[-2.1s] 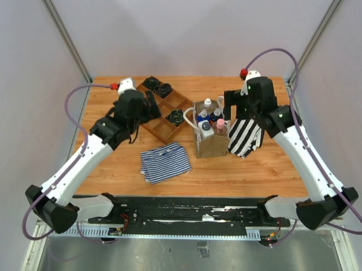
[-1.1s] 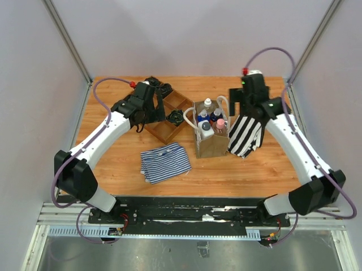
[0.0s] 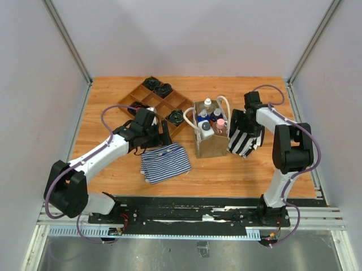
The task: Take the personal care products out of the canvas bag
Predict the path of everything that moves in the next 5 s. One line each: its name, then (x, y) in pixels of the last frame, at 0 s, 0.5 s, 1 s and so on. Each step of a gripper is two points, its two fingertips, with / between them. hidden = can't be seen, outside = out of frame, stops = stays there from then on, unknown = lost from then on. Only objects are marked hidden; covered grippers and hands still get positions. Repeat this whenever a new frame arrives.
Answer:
black and white striped cloth: (247, 135) (263, 163) (272, 172) (277, 173) (293, 175) stops
blue pinstriped cloth: (165, 163) (165, 163) (165, 163) (165, 163) (165, 163) (154, 163) (126, 163) (114, 165) (110, 166) (96, 164) (84, 163)
robot's left gripper: (155, 145)/(172, 142) (155, 143)/(172, 140) (152, 144)/(169, 142) (150, 152)/(167, 149) (161, 168)/(176, 165) (160, 167)/(176, 161) (107, 164)/(114, 147) (122, 150)/(131, 135) (128, 168)/(138, 152) (106, 167)/(111, 149) (83, 149)/(87, 131)
robot's right gripper: (231, 133)/(249, 137) (250, 154)/(268, 163) (254, 153)/(273, 163) (257, 160)/(273, 173) (266, 148)/(284, 161) (266, 137)/(285, 148) (262, 135)/(281, 145) (260, 132)/(279, 142) (250, 128)/(268, 135) (181, 114)/(199, 104) (166, 132)/(181, 121)

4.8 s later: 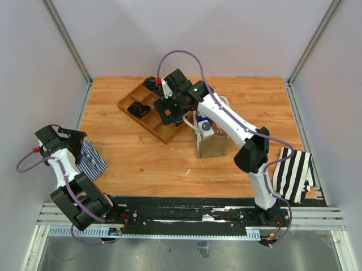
wooden divided tray with dark rolls: (157, 110) (157, 110) (154, 106) (154, 106) (154, 106) (153, 106) (140, 114) (124, 114) (112, 108) (107, 105) (107, 105)
robot's left gripper: (83, 154)/(86, 136) (90, 146)/(95, 129) (104, 146)/(110, 130) (111, 145)/(119, 131) (150, 113)/(160, 104) (161, 109)/(173, 102) (147, 119)/(157, 110) (131, 120)/(141, 109) (120, 109)/(128, 98) (123, 101)/(130, 91) (154, 90)/(165, 82)
robot's right gripper: (164, 124)/(180, 113) (176, 140)/(191, 130) (179, 134)/(193, 125) (178, 135)/(192, 124) (186, 101)/(206, 89) (209, 111)/(226, 105) (210, 125)/(222, 120) (214, 130)/(226, 127) (215, 123)/(221, 121) (217, 123)/(223, 121) (218, 124)/(223, 122)

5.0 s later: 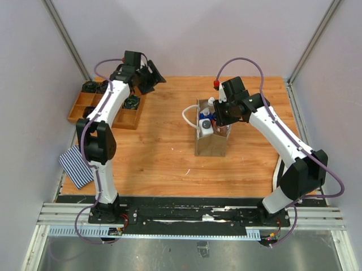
peach bottle with pink cap: (219, 133) (228, 120) (259, 106) (256, 123) (251, 131) stops
white bottle with dark cap: (205, 134) (206, 134) (206, 134) (206, 134) hidden hidden (169, 102) (166, 125) (166, 138) (167, 141) (167, 142)
orange pump bottle with blue top: (204, 123) (205, 123) hidden hidden hidden hidden (204, 123) (204, 123) (204, 123) (204, 122) (212, 112)
robot's left gripper: (153, 90)/(164, 81) (181, 112)/(195, 108) (195, 117)/(212, 118) (206, 114)/(224, 117) (197, 129)/(214, 131) (202, 132)/(212, 133) (181, 96)/(194, 95) (159, 115)/(171, 113) (162, 130)/(172, 128) (161, 136)/(171, 134) (156, 131)/(174, 126)
robot's right gripper: (218, 124)/(223, 122) (226, 115)/(231, 114) (263, 91)/(271, 91) (258, 109)/(264, 109) (254, 116)/(260, 117) (246, 115)/(265, 116) (223, 100)/(237, 96) (201, 113)/(210, 109) (198, 116)/(206, 113) (200, 112)/(203, 111) (207, 100)/(211, 98)

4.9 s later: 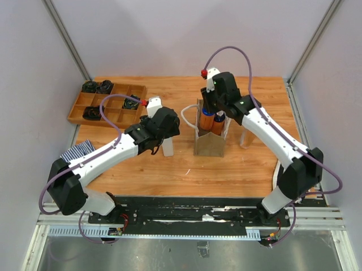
orange pump bottle with blue top: (207, 117) (240, 86) (245, 102) (243, 111) (241, 113) stops
orange pump bottle with navy top: (217, 124) (217, 124) (217, 124) (217, 124) (217, 124) (217, 124) (210, 117) (204, 111) hidden (163, 113) (165, 120)
robot's left gripper: (156, 130)/(174, 126) (165, 108)/(185, 105) (204, 96)/(221, 99) (212, 109)/(228, 113) (211, 117)/(223, 121) (211, 113)/(226, 118) (209, 118)/(220, 121) (174, 72)/(189, 71) (154, 94)/(166, 92) (154, 109)/(166, 107) (156, 121)/(167, 118)
robot's right gripper: (205, 106)/(210, 103) (238, 67)/(244, 65) (248, 86)/(253, 86) (244, 100)/(249, 99) (240, 100)/(250, 100) (238, 104)/(256, 104) (242, 97)/(261, 98) (220, 99)/(239, 94) (197, 103)/(213, 98) (201, 105)/(216, 101) (205, 100)/(212, 99)

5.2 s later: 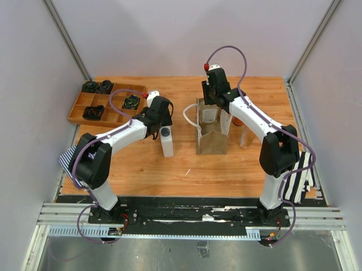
canvas bag with white handles: (213, 126) (213, 125) (213, 124) (211, 124) (210, 124) (210, 124) (210, 124) (210, 124) (210, 124) (210, 122) (210, 119)
orange pump bottle with blue top: (241, 113) (241, 113) (241, 113) (235, 132) (234, 136) stops
clear bottle with white cap: (210, 111) (215, 97) (241, 80) (239, 95) (237, 99) stops
robot's left gripper: (157, 122)/(168, 119) (154, 115)/(168, 111) (151, 108)/(166, 104) (153, 108)/(168, 104) (153, 110)/(168, 106) (152, 110)/(167, 106) (150, 115)/(164, 111) (145, 132)/(160, 128) (141, 143)/(156, 139) (141, 147)/(156, 143) (140, 146)/(155, 142)
robot's right gripper: (206, 99)/(212, 98) (213, 79)/(220, 78) (242, 58)/(249, 58) (239, 81)/(245, 81) (236, 84)/(242, 84) (234, 93)/(250, 92) (237, 128)/(247, 128) (225, 146)/(245, 145) (220, 147)/(240, 145) (221, 154)/(237, 154) (222, 154)/(228, 155)

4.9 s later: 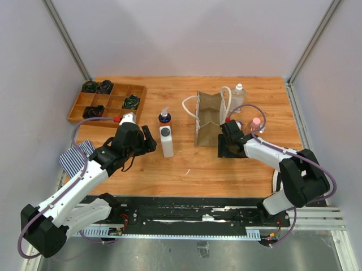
canvas bag with white handles: (210, 119) (210, 118) (209, 118) (209, 116) (209, 114) (208, 114) (209, 113) (210, 112) (209, 111) (209, 111) (201, 110)
robot's right gripper: (220, 155)/(230, 155) (226, 150)/(227, 150) (220, 149)/(234, 148) (216, 149)/(226, 150) (221, 147)/(222, 147) (218, 145)/(228, 147) (218, 141)/(227, 144) (221, 139)/(228, 143) (225, 139)/(231, 142) (225, 139)/(229, 141) (228, 140)/(233, 141)

